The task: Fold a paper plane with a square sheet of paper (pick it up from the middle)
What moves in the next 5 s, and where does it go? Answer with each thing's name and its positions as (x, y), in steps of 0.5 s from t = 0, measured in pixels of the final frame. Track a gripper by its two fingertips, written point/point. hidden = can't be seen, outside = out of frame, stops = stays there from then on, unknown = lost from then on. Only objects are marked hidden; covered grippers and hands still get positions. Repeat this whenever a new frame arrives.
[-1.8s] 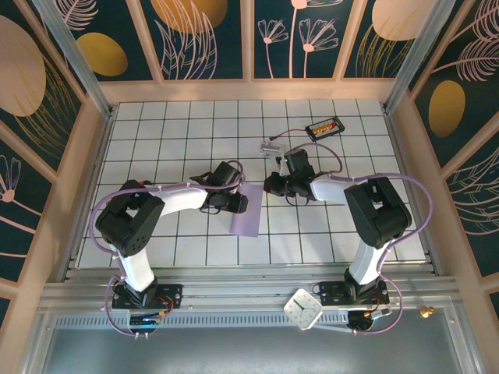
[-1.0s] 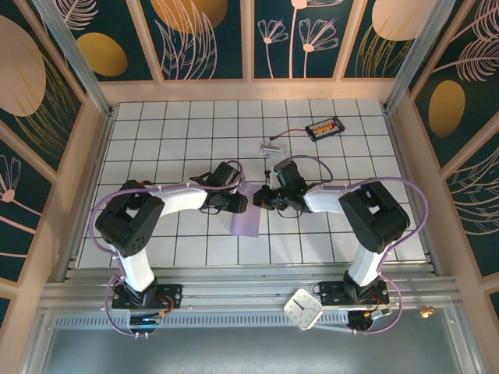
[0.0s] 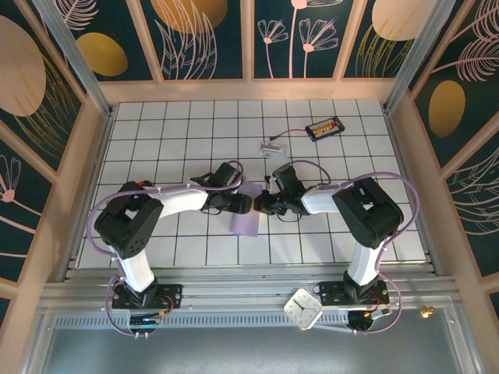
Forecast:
robot's left gripper: (231, 203)/(246, 206) (238, 193)/(244, 193) (239, 207)/(241, 207) (240, 199)/(243, 199) (239, 195)/(241, 194) (243, 182)/(245, 182) (239, 184)/(240, 184) (235, 198)/(236, 197) (232, 221)/(233, 221) (236, 220)/(237, 220) (231, 223)/(232, 223)

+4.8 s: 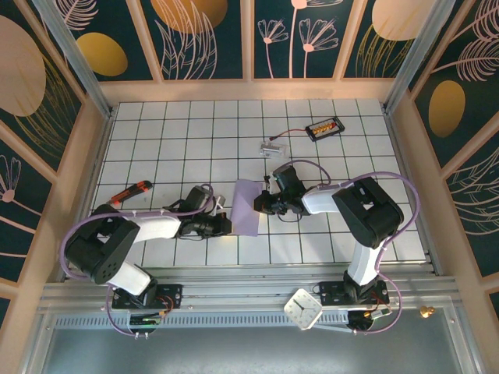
robot's left gripper: (231, 230)/(231, 230) (240, 203)/(240, 203) (230, 196)/(230, 196) (236, 209)/(237, 209) (233, 216)/(233, 216) stops
robot's right gripper: (255, 208)/(255, 208) (255, 208)/(256, 208) (255, 208)/(256, 208) (255, 208)/(256, 208) (255, 208)/(256, 208) (255, 197)/(256, 197) (234, 198)/(234, 198) (238, 202)/(238, 202) (238, 202)/(238, 202) (239, 198)/(239, 198) (231, 199)/(231, 199)

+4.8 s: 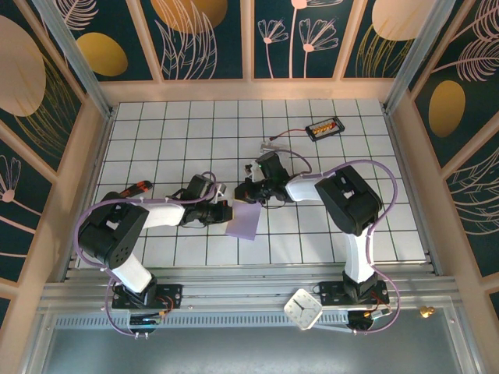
robot's right gripper: (233, 198)/(234, 198) (232, 197)/(232, 197) (237, 188)/(237, 188) (257, 167)/(257, 167) (231, 187)/(231, 187) (235, 193)/(235, 194) (236, 191)/(236, 191) (240, 183)/(240, 183) (257, 167)/(257, 167) (236, 185)/(236, 185) (237, 188)/(237, 188)

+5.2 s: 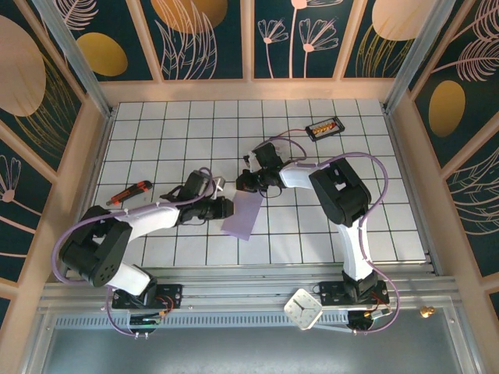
purple folded paper: (243, 211) (243, 211) (243, 210) (243, 210) (244, 211) (244, 210) (244, 209) (244, 207) (244, 198) stops
robot's left gripper: (229, 210)/(233, 210) (237, 200)/(237, 200) (234, 205)/(235, 205) (228, 216)/(229, 216) (226, 226)/(226, 226) (221, 236)/(221, 236) (227, 210)/(230, 209) (225, 222)/(227, 221) (236, 223)/(241, 221) (238, 177)/(238, 177) (240, 178)/(240, 178)
robot's right gripper: (237, 188)/(238, 188) (238, 187)/(238, 187) (238, 187)/(238, 187) (238, 187)/(238, 187) (238, 187)/(238, 187) (238, 187)/(238, 187) (244, 180)/(245, 180) (258, 193)/(259, 193) (255, 176)/(257, 176) (249, 198)/(249, 198) (248, 206)/(248, 206)

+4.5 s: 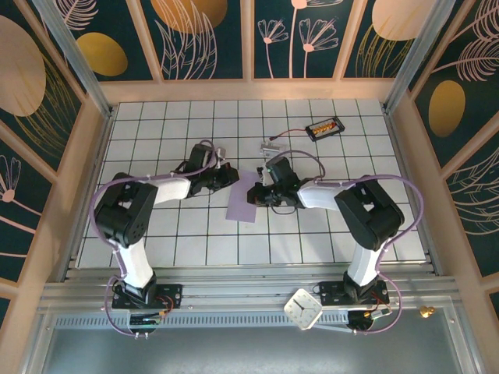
robot's left gripper: (238, 177)/(238, 177) (240, 178)/(240, 178) (243, 175)/(243, 175) (236, 179)/(236, 179) (237, 167)/(238, 167) (240, 169)/(241, 168) (240, 168)/(240, 168) (240, 168)/(240, 168) (237, 158)/(238, 158) (233, 172)/(234, 171) (244, 197)/(244, 197)
robot's right gripper: (248, 199)/(248, 199) (248, 206)/(248, 206) (249, 206)/(249, 206) (252, 203)/(252, 203) (243, 200)/(244, 200) (242, 207)/(242, 207) (243, 208)/(243, 208) (243, 208)/(243, 208) (244, 208)/(244, 208) (253, 194)/(256, 195) (266, 209)/(273, 211)

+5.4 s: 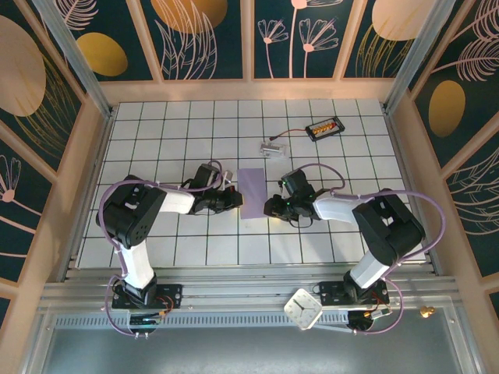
robot's right gripper: (265, 212)/(272, 214) (261, 210)/(267, 212) (264, 209)/(270, 211) (265, 210)/(271, 211) (262, 210)/(268, 211) (266, 209)/(271, 210) (263, 210)/(268, 211) (262, 208)/(267, 209) (263, 210)/(268, 211) (257, 207)/(262, 208) (263, 210)/(268, 211)

